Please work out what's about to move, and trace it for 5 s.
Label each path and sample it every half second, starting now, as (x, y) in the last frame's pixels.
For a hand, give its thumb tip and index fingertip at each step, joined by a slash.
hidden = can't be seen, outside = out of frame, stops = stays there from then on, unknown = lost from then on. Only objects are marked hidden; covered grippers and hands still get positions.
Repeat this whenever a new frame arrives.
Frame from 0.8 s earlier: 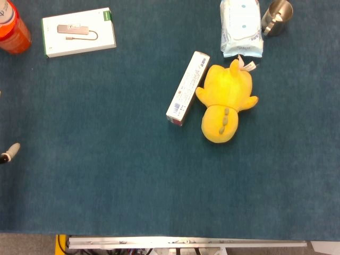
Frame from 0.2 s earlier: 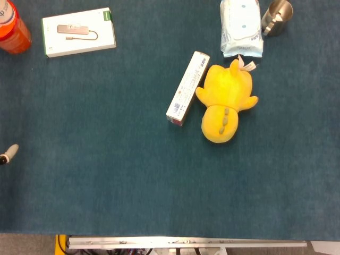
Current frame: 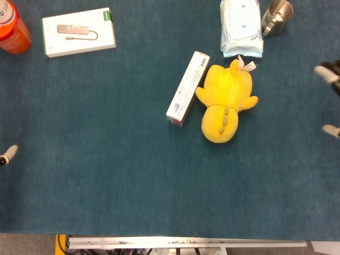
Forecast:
left robot hand: (16, 147)/(0, 95) (13, 149)/(0, 97) (10, 149)/(0, 97) (7, 150)/(0, 98) stops
right robot hand: (324, 127)/(316, 69) (259, 121)/(250, 63) (231, 113)/(220, 62) (216, 115)/(203, 66) (208, 115)/(194, 68) (210, 105)/(199, 57) (205, 100)/(196, 52) (200, 97)/(193, 51) (202, 92)/(196, 45) (201, 92)/(197, 45) (202, 92)/(199, 46)

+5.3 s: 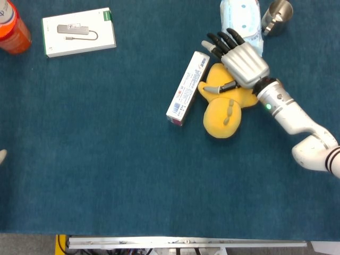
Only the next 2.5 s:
left robot hand: (5, 151)/(0, 99) (5, 151)/(0, 99) (5, 151)/(0, 99) (7, 150)/(0, 99) (12, 147)/(0, 95) (17, 144)/(0, 92)
right robot hand: (205, 88)/(203, 43) (199, 97)/(194, 52) (200, 94)/(196, 47) (215, 95)/(208, 43) (279, 89)/(271, 30) outside

